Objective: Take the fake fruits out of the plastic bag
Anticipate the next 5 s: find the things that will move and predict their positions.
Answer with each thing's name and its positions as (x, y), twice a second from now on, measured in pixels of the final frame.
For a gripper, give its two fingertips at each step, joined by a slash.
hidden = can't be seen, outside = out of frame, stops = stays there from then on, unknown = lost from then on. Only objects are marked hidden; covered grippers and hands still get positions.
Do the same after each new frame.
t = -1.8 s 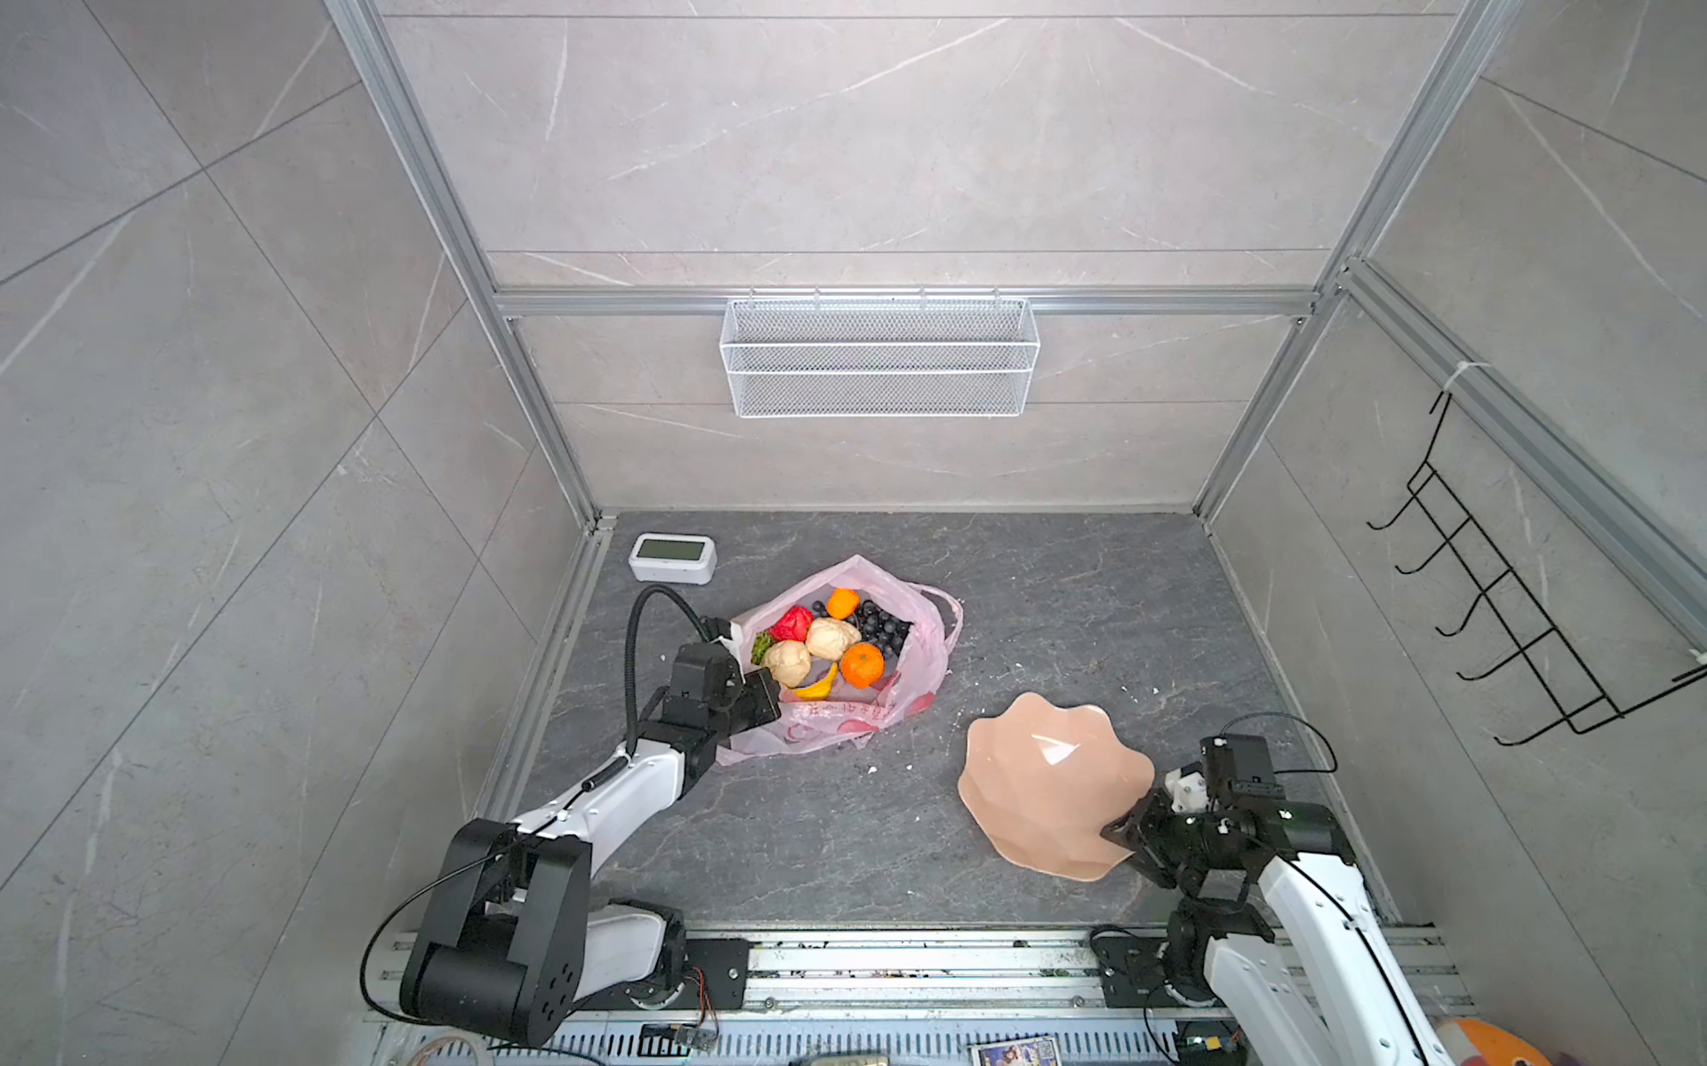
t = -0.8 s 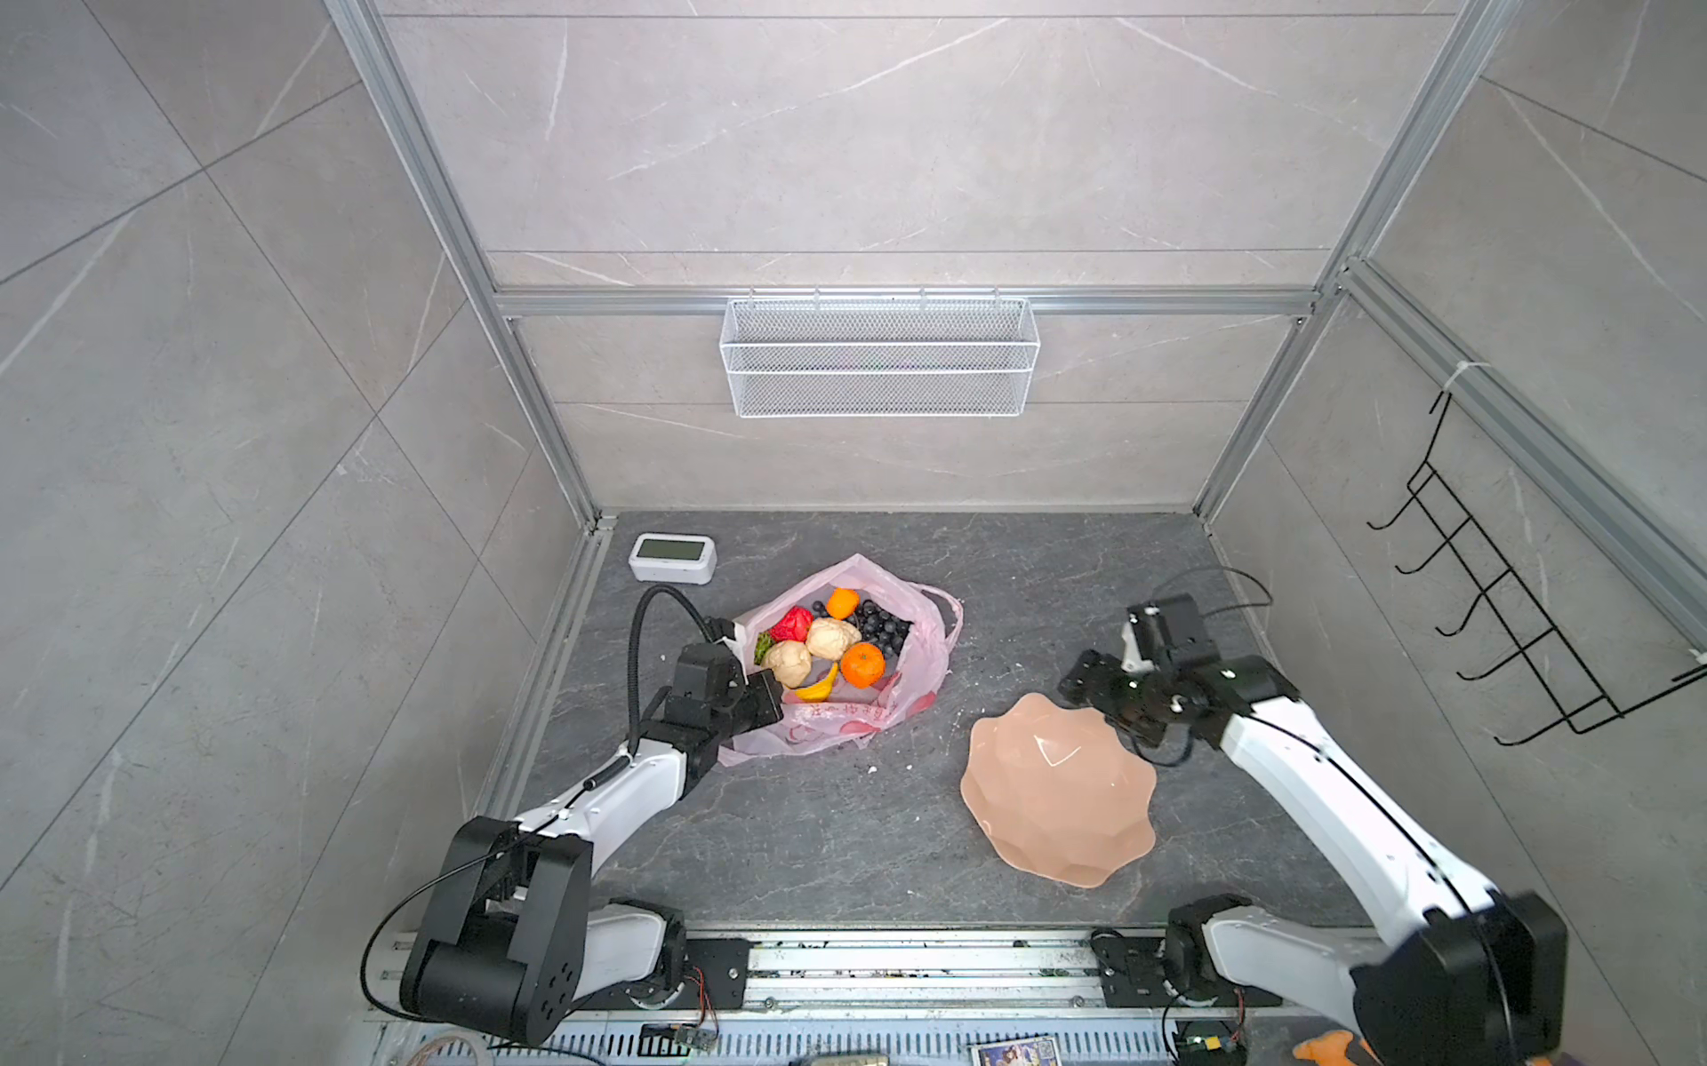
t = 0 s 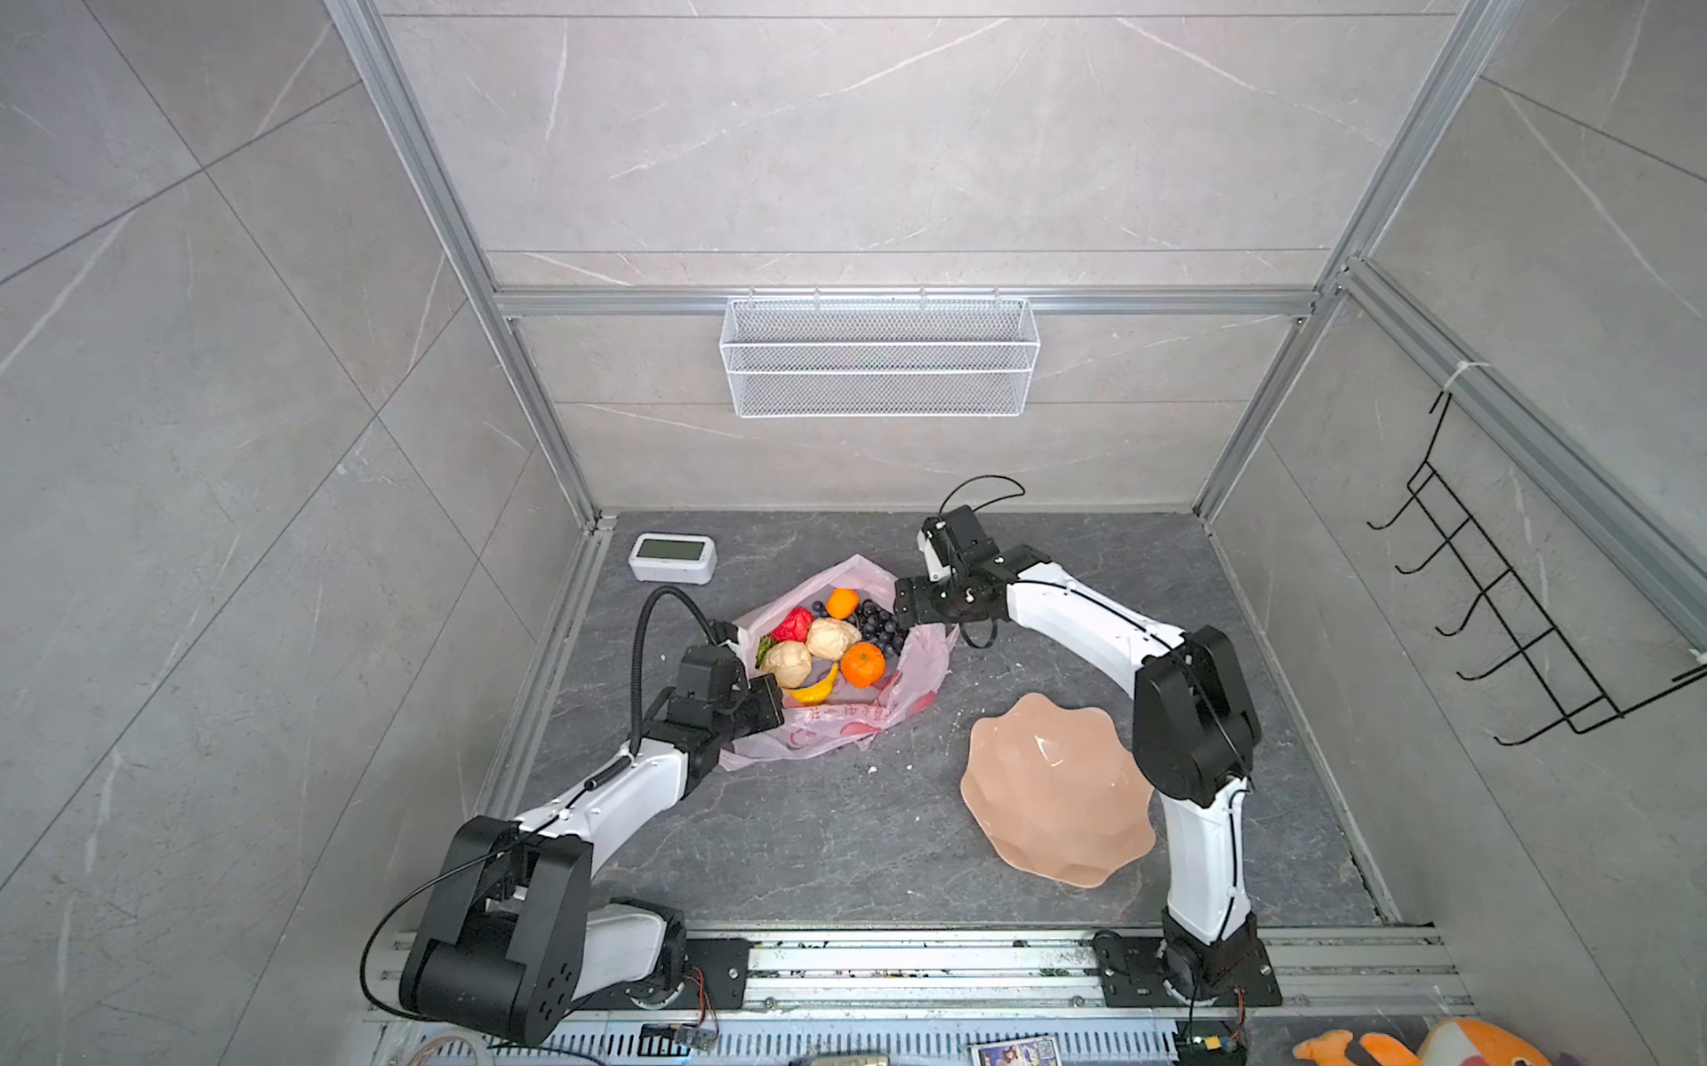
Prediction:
pink plastic bag: (837, 664) (862, 672) (928, 661) (911, 658) stops
large orange: (862, 664) (886, 669) (965, 672) (947, 669) (929, 666) (936, 666) (936, 669) (936, 672) (933, 674) (933, 668) (942, 653)
lumpy beige fruit: (787, 664) (811, 672) (891, 666) (870, 661) stops
pale pear: (832, 637) (853, 645) (936, 642) (916, 640) stops
red apple: (792, 626) (816, 640) (901, 624) (880, 621) (862, 621) stops
yellow banana: (814, 688) (840, 696) (918, 688) (896, 684) stops
dark grape bunch: (875, 626) (901, 629) (982, 632) (959, 629) (940, 626) (947, 626) hidden hidden hidden hidden hidden
small yellow-orange fruit: (843, 602) (864, 613) (952, 610) (930, 607) (909, 603) stops
small green fruit: (763, 648) (789, 658) (870, 640) (847, 637) stops
left gripper: (779, 696)/(781, 706) (811, 704)/(814, 714) (875, 685)/(878, 696) (854, 689)/(857, 700) (847, 692)/(849, 703) (861, 701)/(861, 711) stops
right gripper: (899, 613)/(901, 597) (936, 616)/(939, 602) (1019, 613)/(1021, 600) (990, 617)/(992, 604) (971, 616)/(974, 599) (978, 619)/(983, 594) (923, 669)/(928, 634) (912, 677)/(940, 655) (909, 676)/(947, 664) (909, 671)/(951, 663) (918, 656)/(960, 648)

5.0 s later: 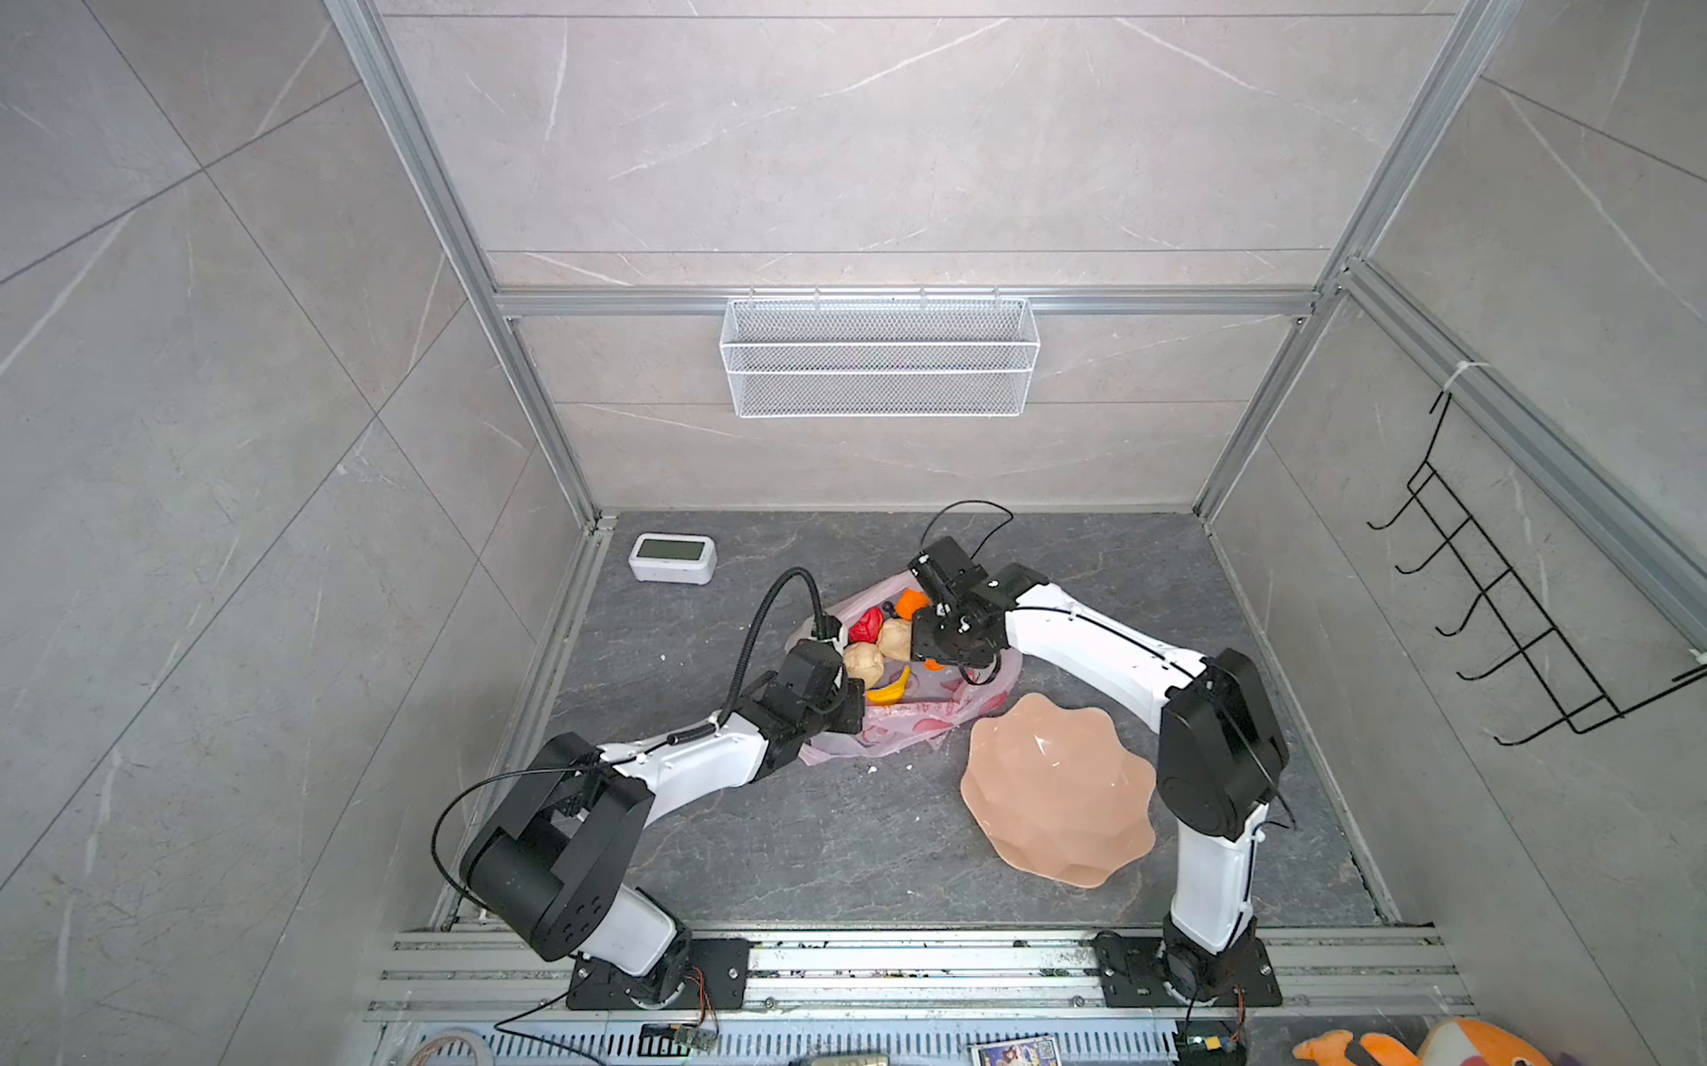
large orange: (942, 653) (1021, 690) (1054, 768) (1051, 783) stops
lumpy beige fruit: (862, 661) (862, 661) (862, 661) (862, 661) (862, 661) (859, 663) (857, 668) (861, 669) (865, 671) (883, 665) (941, 677)
right gripper: (918, 656)/(960, 648) (990, 693)/(1038, 685) (1029, 770)/(1075, 765) (1023, 785)/(1075, 780) (1020, 788)/(1079, 783) (978, 718)/(1018, 706) (876, 679)/(893, 654) (845, 666)/(874, 655) (843, 660)/(887, 677) (868, 648)/(904, 676) (931, 658)/(961, 693)

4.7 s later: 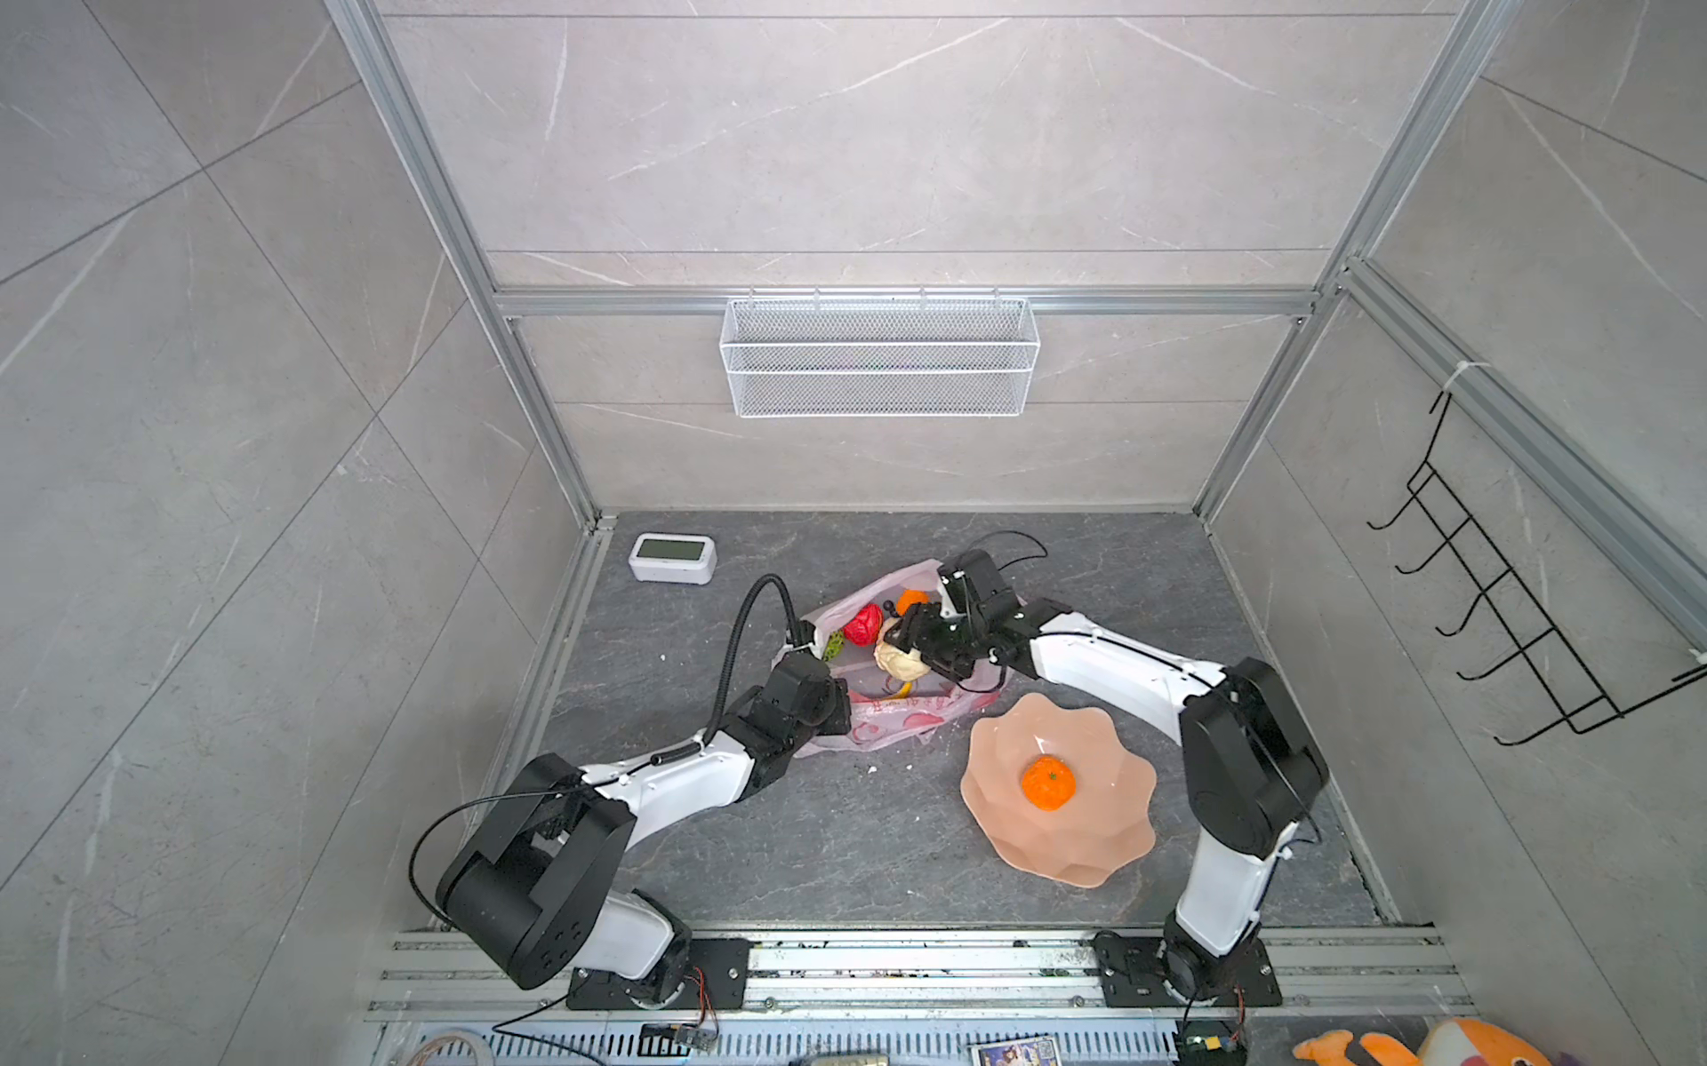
lumpy beige fruit: (899, 656) (970, 691) (1027, 725) (1022, 737) (1019, 758) (1024, 806) (1047, 813) stops
right gripper: (886, 637)/(920, 669) (961, 672)/(988, 709) (1021, 704)/(1040, 746) (1010, 715)/(1033, 760) (1000, 724)/(1027, 771) (1000, 722)/(1028, 775) (1010, 718)/(1031, 772) (937, 678)/(950, 719) (900, 642)/(914, 677) (900, 622)/(918, 660) (899, 615)/(916, 655)

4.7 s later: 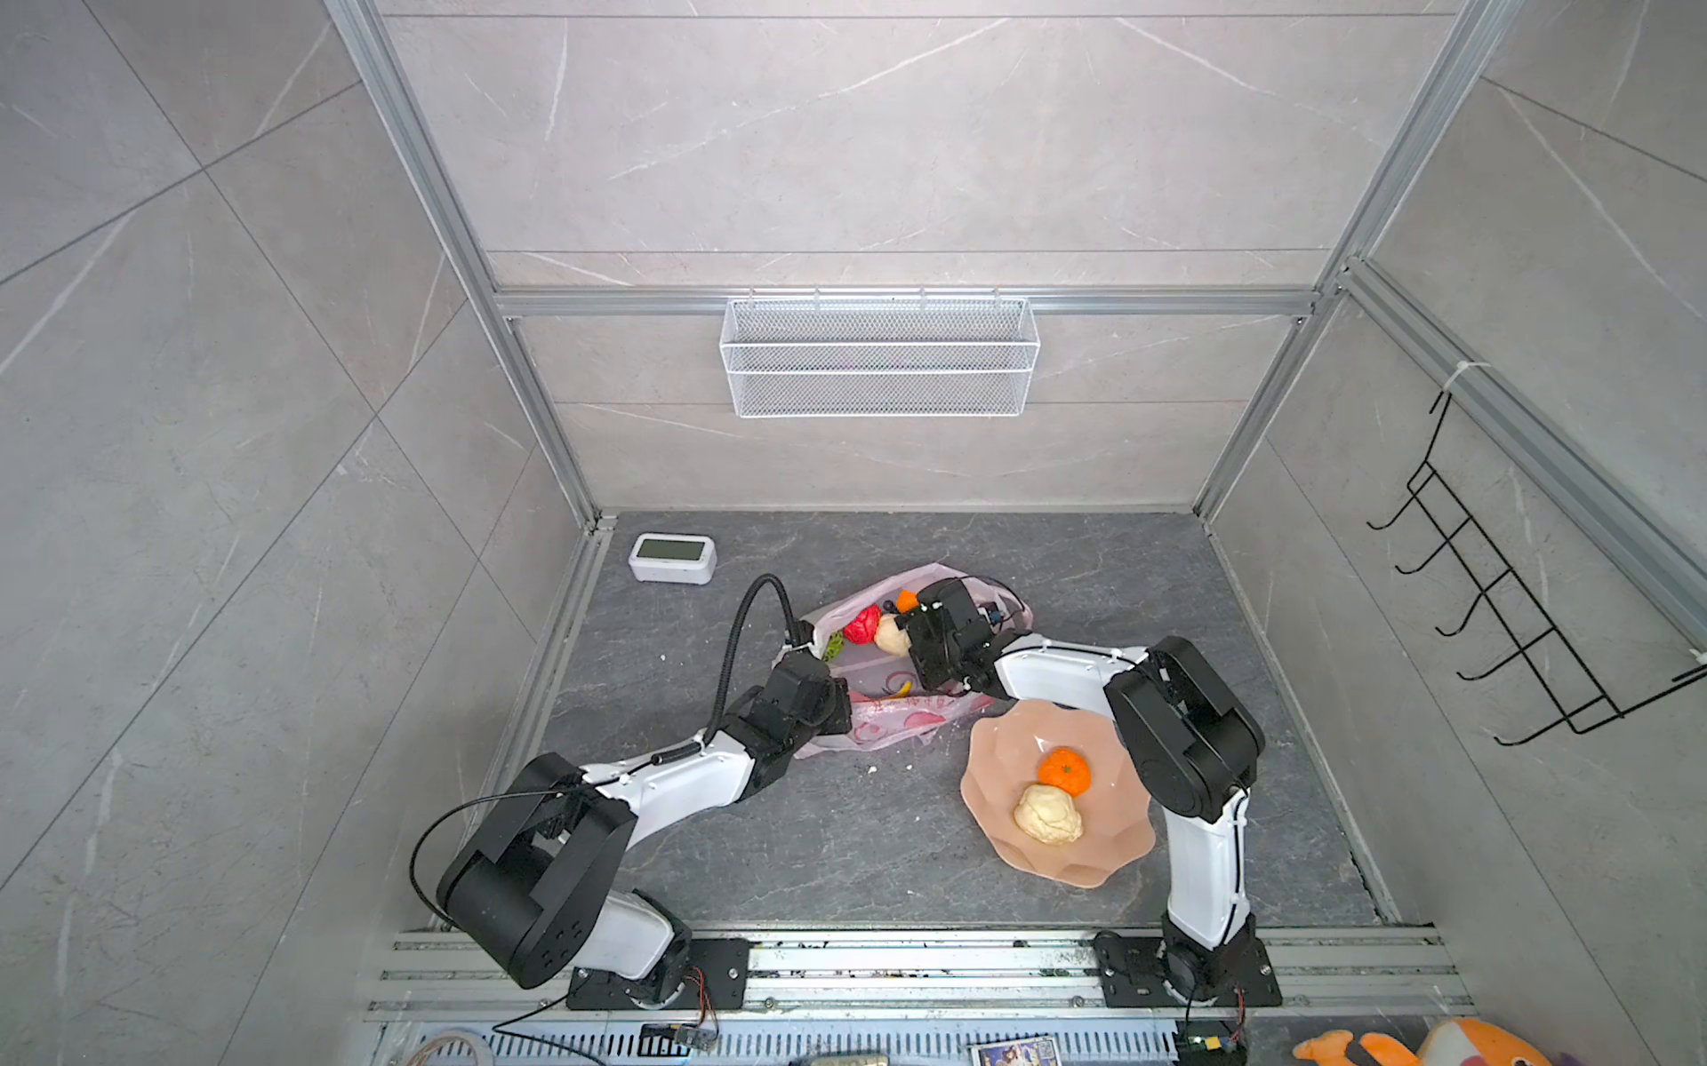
pale pear: (899, 634) (897, 634) (895, 634) (893, 634) hidden hidden hidden hidden (1029, 754) stops
right gripper: (901, 616)/(918, 656) (897, 614)/(915, 655) (893, 612)/(912, 654) (888, 610)/(909, 653) (951, 643)/(970, 685) (976, 693)/(1004, 726) (981, 727)/(1025, 741) (994, 747)/(1042, 756) (1003, 752)/(1051, 765) stops

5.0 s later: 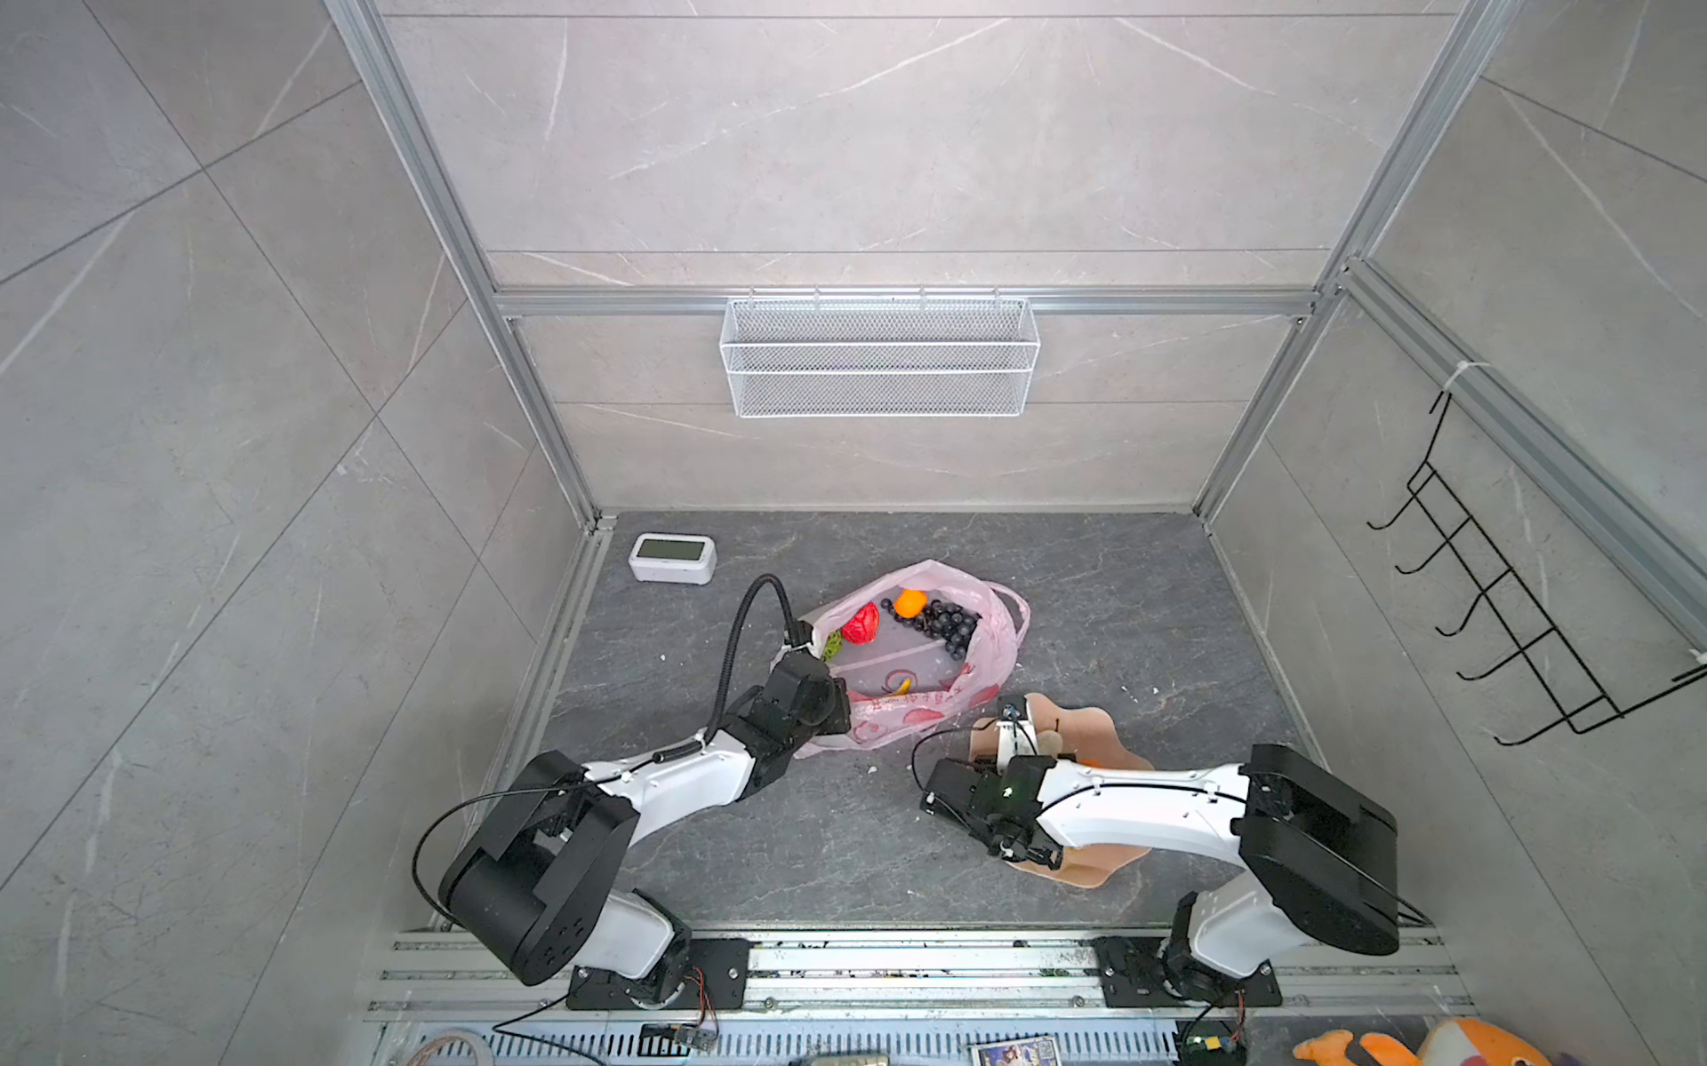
red apple: (859, 624) (859, 624) (859, 624) (853, 626) hidden (848, 629) hidden hidden (905, 651) (968, 689) (1001, 739)
right gripper: (1003, 754)/(1062, 773) (977, 732)/(1031, 747) (934, 662)/(958, 695) (867, 632)/(883, 664) (835, 618)/(864, 642) (827, 621)/(864, 640) (831, 617)/(864, 636) (845, 618)/(875, 642) (895, 634)/(921, 671) (962, 669)/(987, 710) (992, 716)/(1020, 760)

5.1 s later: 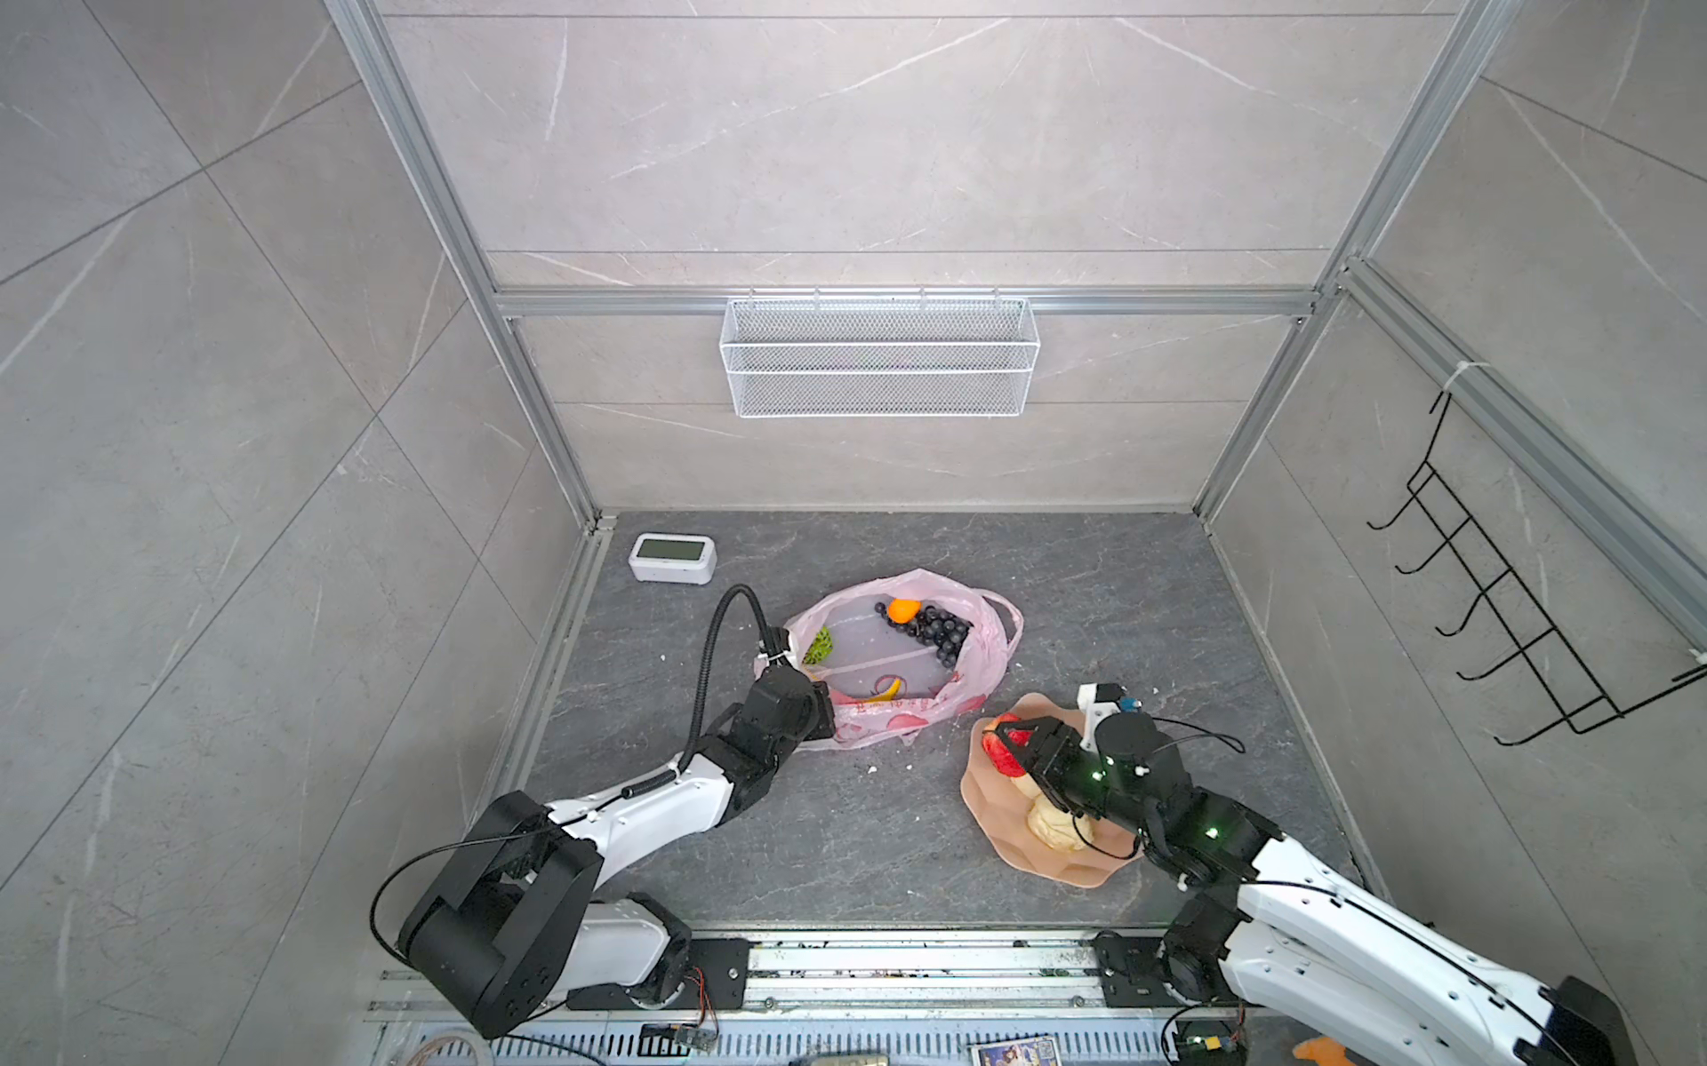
red apple: (1008, 749) (1035, 773) (1062, 796) (1084, 817) (1087, 825) (1094, 829) (1096, 829) (1091, 829) stops
right gripper: (998, 725)/(1027, 770) (1025, 749)/(1054, 794) (1053, 772)/(1080, 818) (1076, 792)/(1103, 838) (1079, 794)/(1111, 844) (1092, 791)/(1126, 841) (1098, 787)/(1129, 835) (1083, 789)/(1118, 835) (1074, 795)/(1110, 837) (1049, 764)/(1082, 805) (967, 706)/(992, 742)

